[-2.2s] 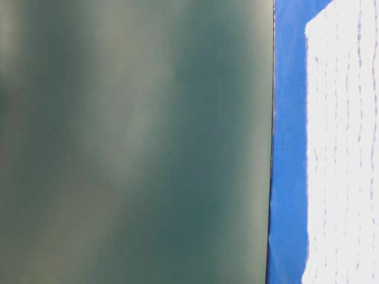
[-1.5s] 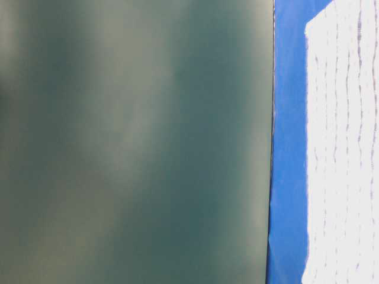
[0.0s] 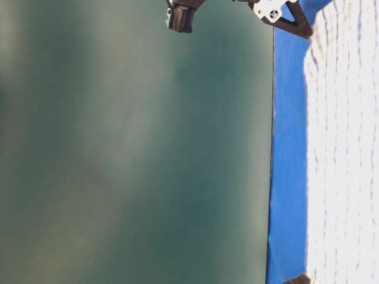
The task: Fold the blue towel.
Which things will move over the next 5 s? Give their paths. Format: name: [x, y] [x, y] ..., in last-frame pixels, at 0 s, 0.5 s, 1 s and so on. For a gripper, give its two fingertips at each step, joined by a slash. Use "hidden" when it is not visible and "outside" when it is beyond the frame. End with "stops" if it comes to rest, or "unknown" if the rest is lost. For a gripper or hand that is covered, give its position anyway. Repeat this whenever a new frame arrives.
white towel with blue stripes: [343, 145] [342, 145] [338, 145] [341, 145] [355, 145] [366, 144] stops
right gripper: [310, 37]/[312, 34] [302, 39]/[303, 36] [292, 35]/[294, 32] [287, 32]/[288, 29] outside outside outside outside outside outside outside
left gripper: [308, 279]/[304, 275] [303, 278]/[300, 275] [293, 281]/[289, 278] [287, 282]/[283, 280] outside outside outside outside outside outside outside

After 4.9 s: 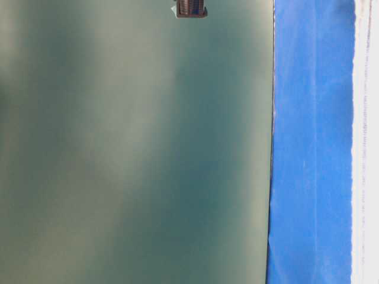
white towel with blue stripes: [366, 143] [365, 144] [326, 143] [309, 141] [308, 136] [303, 125] [309, 83] [315, 58] [320, 53] [323, 104] [329, 114]
right gripper: outside outside outside outside [220, 35]/[224, 31] [208, 82]/[211, 79] [201, 96]/[204, 93] [206, 90]/[208, 87] [213, 90]/[216, 87] [225, 130]/[227, 127] [223, 113]/[226, 109]
left gripper: outside outside outside outside outside [289, 154]/[281, 149] [290, 74]/[282, 69] [316, 25]/[307, 23] [348, 18]/[341, 17] [378, 123]/[376, 117] [352, 182]/[346, 171]

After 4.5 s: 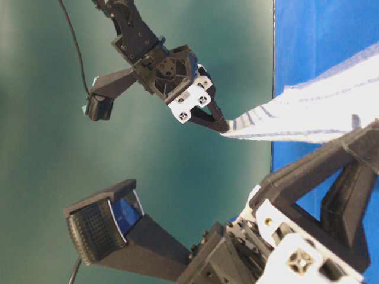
white towel with blue stripes: [323, 106] [329, 114] [335, 122] [339, 126] [339, 126] [339, 126] [339, 126] [339, 126] [338, 126] [335, 126] [329, 125]
right gripper: [225, 131]/[227, 128] [223, 112]/[226, 108] [220, 92]/[224, 88] [217, 71]/[223, 67] [215, 48]/[222, 44] [234, 70]/[239, 66] [271, 87]/[276, 83] [296, 93]/[301, 88] [299, 95]/[303, 90] [294, 93]/[297, 90] [279, 92]/[282, 89]
left gripper: [378, 128]/[378, 121] [351, 185]/[345, 173] [323, 242]/[312, 226] [291, 276]/[278, 259] [251, 274]/[243, 264] [257, 216]/[252, 211] [283, 175]/[278, 172] [302, 159]/[298, 156] [304, 161]/[300, 158] [295, 164]/[291, 161] [280, 163]/[276, 160]

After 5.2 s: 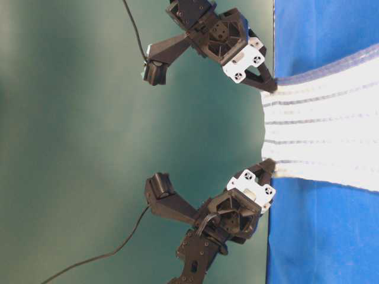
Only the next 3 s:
white towel with blue stripes: [326, 124] [335, 122] [345, 120] [356, 120] [361, 120] stops
right gripper: [273, 92]/[275, 89] [297, 74]/[300, 70] [327, 59]/[329, 54] [365, 47]/[366, 41] [346, 37]/[348, 31] [295, 28]/[298, 21] [244, 20]/[249, 12]
left gripper: [274, 162]/[270, 159] [309, 168]/[304, 164] [341, 175]/[337, 171] [369, 186]/[368, 181] [354, 207]/[351, 197] [315, 236]/[306, 216] [275, 265]/[262, 236]

